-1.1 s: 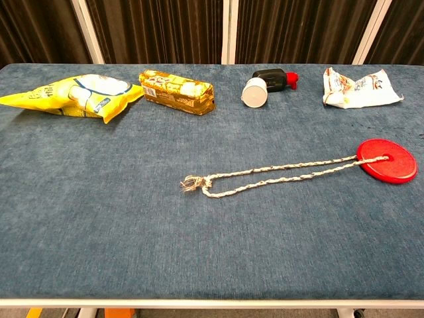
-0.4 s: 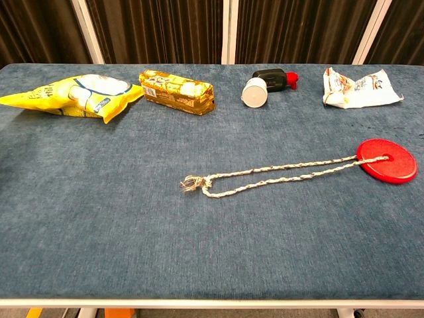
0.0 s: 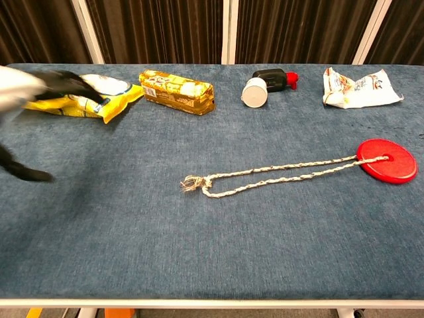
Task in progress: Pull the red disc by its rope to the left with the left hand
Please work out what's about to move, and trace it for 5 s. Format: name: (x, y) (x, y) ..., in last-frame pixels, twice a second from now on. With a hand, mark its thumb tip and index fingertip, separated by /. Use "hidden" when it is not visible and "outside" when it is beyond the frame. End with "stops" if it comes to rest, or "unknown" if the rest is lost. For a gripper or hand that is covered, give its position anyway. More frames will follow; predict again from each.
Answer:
red disc: (387, 160) (387, 160) (387, 160) (387, 160) (381, 161) (356, 163) (335, 165) (260, 164) (106, 152) (47, 145) (35, 144)
beige knotted rope: (282, 175) (282, 175) (282, 175) (282, 174) (276, 174) (250, 174) (230, 162) (159, 134) (22, 110) (1, 122) (11, 116)
left robot hand: (51, 178)/(103, 101) (174, 217)/(245, 156) (185, 221)/(251, 175) (178, 224)/(239, 180) (169, 221)/(229, 178) (155, 216)/(208, 179) (142, 182)/(149, 175) (119, 139)/(99, 126) outside outside outside

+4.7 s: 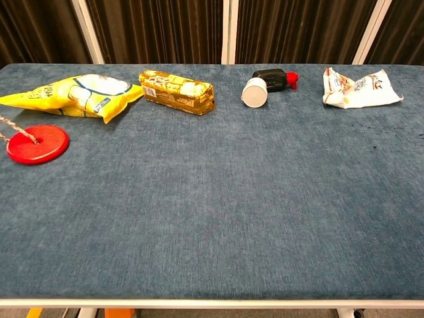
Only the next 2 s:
beige knotted rope: (2, 127) (17, 108) (31, 108) (38, 124) (38, 124)
robot's left hand: outside outside (35, 71) (10, 77) unknown

